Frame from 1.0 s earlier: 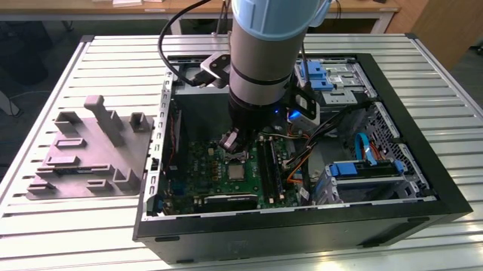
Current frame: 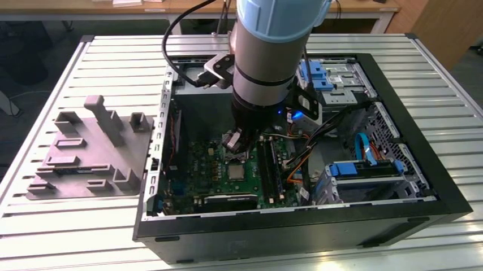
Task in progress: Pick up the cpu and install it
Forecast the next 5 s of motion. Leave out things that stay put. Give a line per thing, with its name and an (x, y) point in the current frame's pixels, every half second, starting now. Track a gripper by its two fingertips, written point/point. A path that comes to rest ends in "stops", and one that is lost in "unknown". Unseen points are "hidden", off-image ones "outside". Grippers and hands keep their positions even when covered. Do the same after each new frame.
gripper: (251, 150)/(251, 151) (252, 147)/(251, 147) (255, 146)/(255, 146) (255, 146)/(255, 146) (255, 146)/(255, 146) (255, 146)/(255, 146) (254, 142)/(254, 142) stops

